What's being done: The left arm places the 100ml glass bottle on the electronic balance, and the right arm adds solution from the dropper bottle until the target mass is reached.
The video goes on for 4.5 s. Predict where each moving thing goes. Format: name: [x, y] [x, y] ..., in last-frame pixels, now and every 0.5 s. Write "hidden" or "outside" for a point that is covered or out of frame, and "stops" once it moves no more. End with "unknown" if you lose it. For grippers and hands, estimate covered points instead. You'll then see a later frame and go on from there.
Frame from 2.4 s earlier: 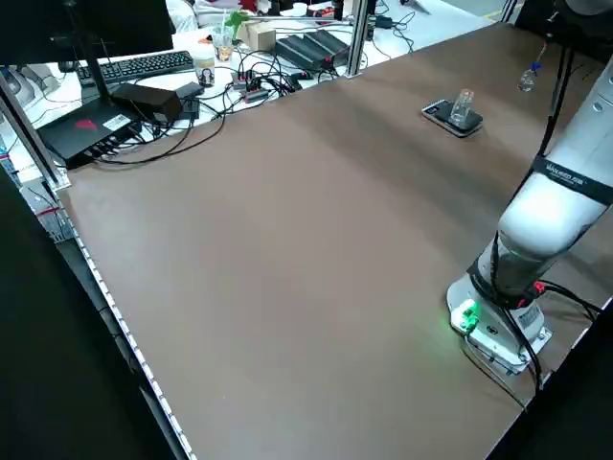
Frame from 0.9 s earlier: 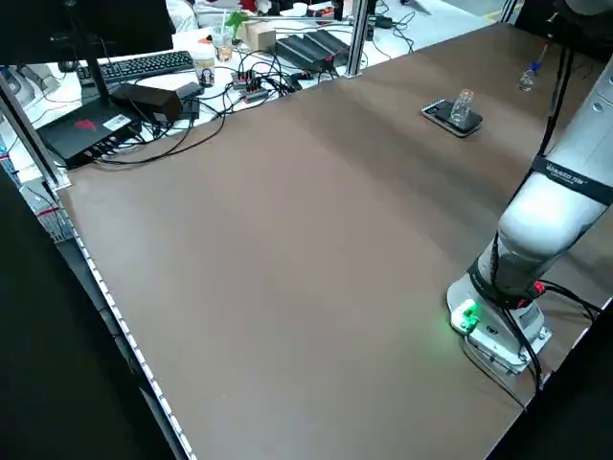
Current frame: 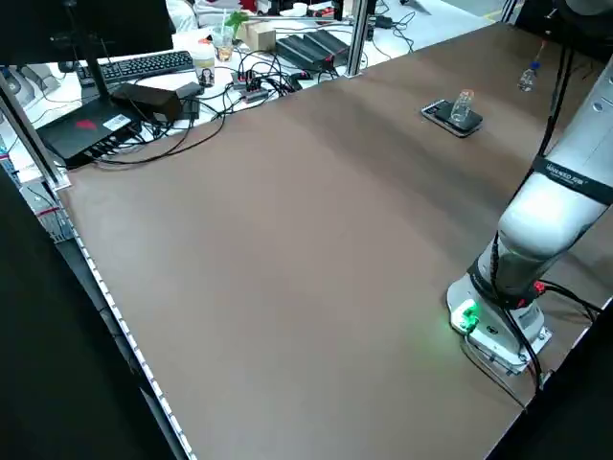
dropper with red bulb: [542, 48] [543, 48] [543, 48] [544, 48] [543, 49] [543, 50] [542, 52] [541, 54] [538, 59] [536, 63]

